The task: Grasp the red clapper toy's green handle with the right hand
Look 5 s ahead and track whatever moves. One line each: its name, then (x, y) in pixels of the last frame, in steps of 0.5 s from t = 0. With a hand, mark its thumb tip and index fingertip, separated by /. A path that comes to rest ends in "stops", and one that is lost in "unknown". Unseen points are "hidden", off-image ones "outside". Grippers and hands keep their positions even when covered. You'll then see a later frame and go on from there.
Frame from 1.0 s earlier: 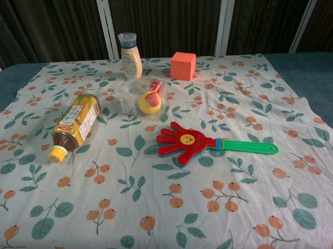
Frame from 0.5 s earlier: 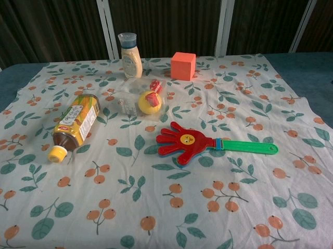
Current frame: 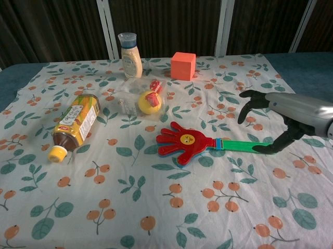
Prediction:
red hand-shaped clapper toy with green handle: (207, 144) (207, 144) (207, 144) (208, 145) (209, 144) (206, 137) (198, 124) (204, 72) (248, 41) (232, 108) (241, 53)
right robot hand: (253, 148)/(239, 122) (237, 151)/(228, 133) (234, 151)/(227, 137) (232, 155)/(226, 141) (232, 154)/(228, 141) (229, 144)/(226, 134) (221, 132)/(220, 121) (229, 92)/(229, 80) (266, 63)/(267, 48) (259, 114)/(254, 102) (264, 74)/(261, 65)

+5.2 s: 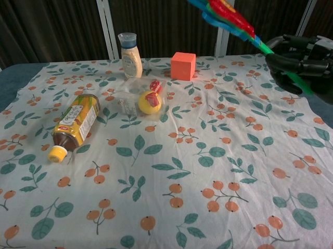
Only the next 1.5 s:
red hand-shaped clapper toy with green handle: (245, 31) (223, 121) (229, 129) (231, 128)
right robot hand: (266, 58)/(263, 50) (248, 125)/(243, 113) (252, 132)/(248, 121) (259, 133)/(247, 107)

